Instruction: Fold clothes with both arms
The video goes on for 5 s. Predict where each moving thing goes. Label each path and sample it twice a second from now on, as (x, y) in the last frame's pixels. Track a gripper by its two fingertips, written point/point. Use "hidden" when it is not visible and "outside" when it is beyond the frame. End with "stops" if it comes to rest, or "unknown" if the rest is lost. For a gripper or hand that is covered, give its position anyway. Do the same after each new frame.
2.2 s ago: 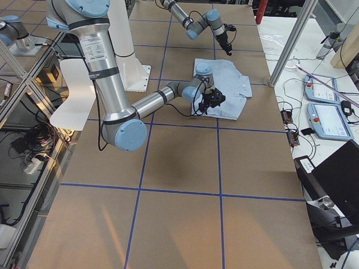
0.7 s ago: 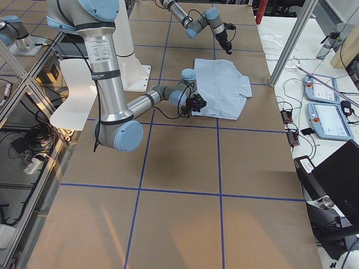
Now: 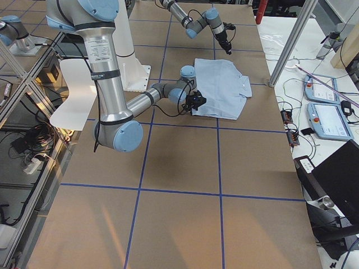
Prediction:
light blue shirt: (221, 89) (214, 92) (208, 94) (199, 97) (185, 100) (184, 100) (184, 100) (185, 100) (191, 97) (197, 94) (203, 91)
robot's left gripper: (228, 54)/(230, 55) (228, 54)/(230, 54) (228, 53)/(230, 54) (222, 50)/(224, 51) (204, 52)/(206, 52) (191, 59)/(194, 60) (188, 65)/(191, 66) (188, 67)/(191, 69) (190, 67)/(191, 69) (203, 63)/(203, 63) (232, 64)/(232, 64)
robot's right gripper: (197, 110)/(191, 113) (195, 112)/(194, 112) (186, 111)/(186, 111) (153, 102)/(153, 102) (135, 97)/(131, 98) (172, 93)/(160, 99) (202, 99)/(191, 108) (210, 99)/(199, 108) (213, 100)/(202, 110) stops

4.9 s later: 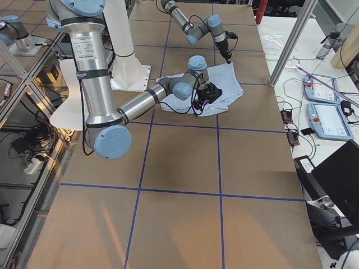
light blue shirt: (202, 91) (207, 90) (208, 89) (210, 89) (210, 89) (210, 89) (210, 89) (210, 89) (210, 89) (209, 89) (207, 90)
robot's left gripper: (229, 64)/(229, 64) (241, 69)/(241, 69) (243, 68)/(243, 68) (243, 64)/(245, 66) (235, 56)/(237, 57) (234, 55)/(236, 56) (234, 55)/(236, 55) (233, 55)/(236, 55) (231, 54)/(233, 55) (212, 52)/(214, 52) (187, 56)/(190, 56)
robot's right gripper: (213, 101)/(202, 111) (213, 95)/(202, 105) (210, 85)/(201, 96) (197, 82)/(189, 92) (183, 86)/(173, 94) (175, 90)/(165, 96) (175, 91)/(165, 96) (173, 92)/(168, 95) (172, 91)/(172, 91) (169, 90)/(169, 90) (166, 89)/(166, 89)

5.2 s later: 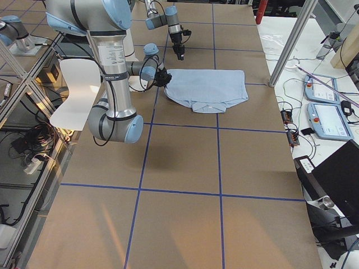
light blue shirt: (206, 90) (206, 90) (206, 90) (206, 90) (204, 89) (201, 89) (199, 89) (198, 88) (203, 89) (206, 89) (209, 89)
robot's left gripper: (180, 60)/(182, 61) (169, 67)/(171, 68) (168, 69)/(170, 70) (168, 70)/(170, 71) (168, 71)/(170, 72) (169, 69)/(169, 69) (165, 58)/(165, 58) (176, 46)/(176, 46) (197, 53)/(197, 53) (217, 60)/(217, 60) (227, 64)/(227, 64)
robot's right gripper: (166, 89)/(166, 89) (166, 88)/(166, 88) (166, 88)/(166, 88) (166, 88)/(166, 88) (166, 87)/(166, 87) (166, 87)/(166, 87) (159, 80)/(159, 80) (173, 73)/(173, 73) (199, 75)/(199, 75) (219, 82)/(218, 82) (228, 87)/(227, 87)

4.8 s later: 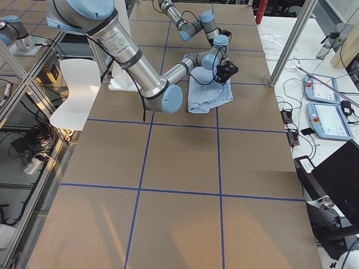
robot's left gripper: (223, 63)/(223, 63) (229, 63)/(232, 64) (228, 59)/(234, 61) (225, 46)/(227, 49) (219, 25)/(217, 29) (212, 4)/(208, 9) outside/(199, 0) outside stops
robot's right gripper: (224, 86)/(224, 86) (232, 86)/(229, 89) (241, 86)/(233, 94) (242, 99)/(236, 110) (239, 119)/(236, 133) (216, 143)/(217, 159) (200, 152)/(201, 169) (191, 156)/(193, 174) (190, 158)/(192, 176) (190, 161)/(192, 179) (190, 161)/(191, 179)

